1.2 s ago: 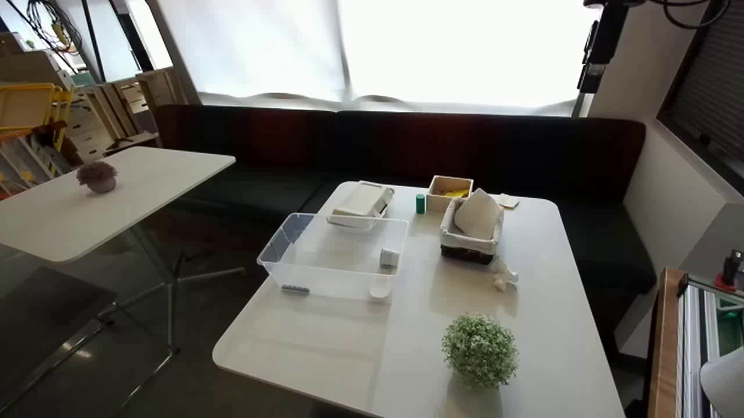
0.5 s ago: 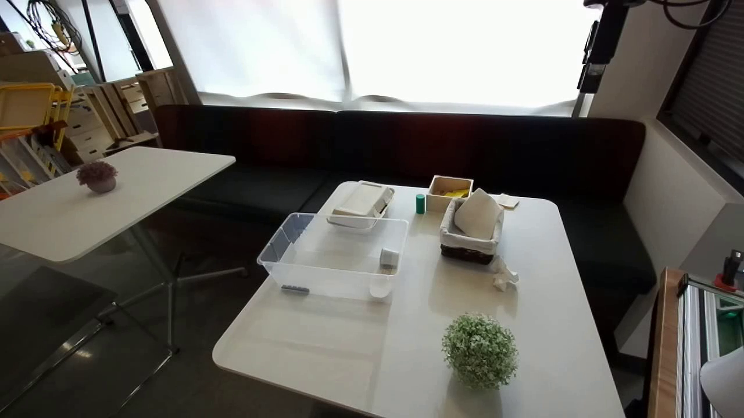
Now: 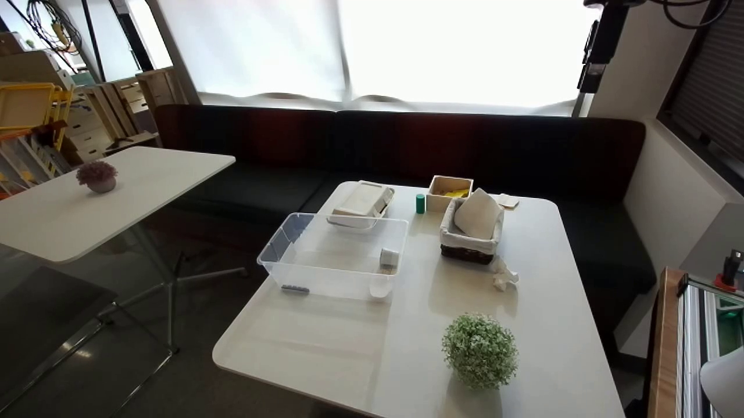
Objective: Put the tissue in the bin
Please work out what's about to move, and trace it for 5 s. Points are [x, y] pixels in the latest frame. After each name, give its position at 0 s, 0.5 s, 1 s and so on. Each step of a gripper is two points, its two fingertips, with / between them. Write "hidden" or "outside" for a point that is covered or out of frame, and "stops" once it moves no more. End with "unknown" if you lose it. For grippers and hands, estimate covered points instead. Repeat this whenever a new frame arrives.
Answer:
gripper: [584, 90]/[589, 94] [578, 103]/[580, 107] [563, 148]/[558, 154] [572, 191]/[560, 200] [569, 191]/[557, 200] [557, 212]/[538, 224] [542, 227]/[520, 241] [544, 249]/[523, 263] [536, 260]/[519, 271] [528, 262]/[511, 273] [519, 268]/[510, 273]

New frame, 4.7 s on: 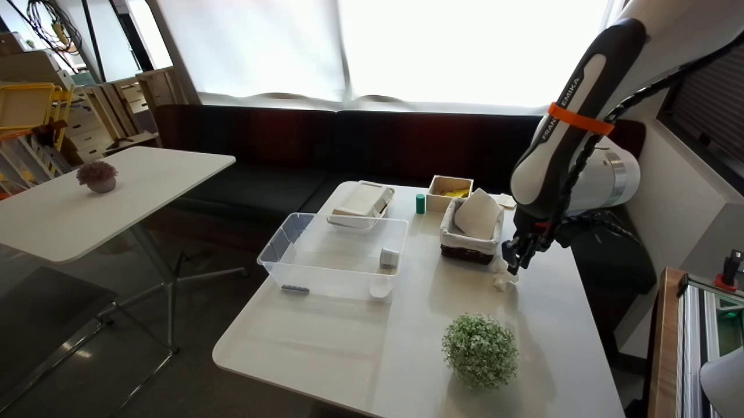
crumpled white tissue: [503, 275] [503, 275] [503, 275] [501, 276] [503, 281] [481, 246] [470, 204] [475, 206] [475, 238] stops
gripper: [522, 266]/[511, 273] [517, 269]/[506, 275] [513, 270]/[500, 278] [510, 273]/[508, 274] [515, 286]/[515, 286] [492, 248]/[492, 248] [480, 211]/[479, 211] [488, 204]/[483, 204] [513, 235]/[497, 240] [527, 216]/[510, 230] [531, 171]/[511, 184]

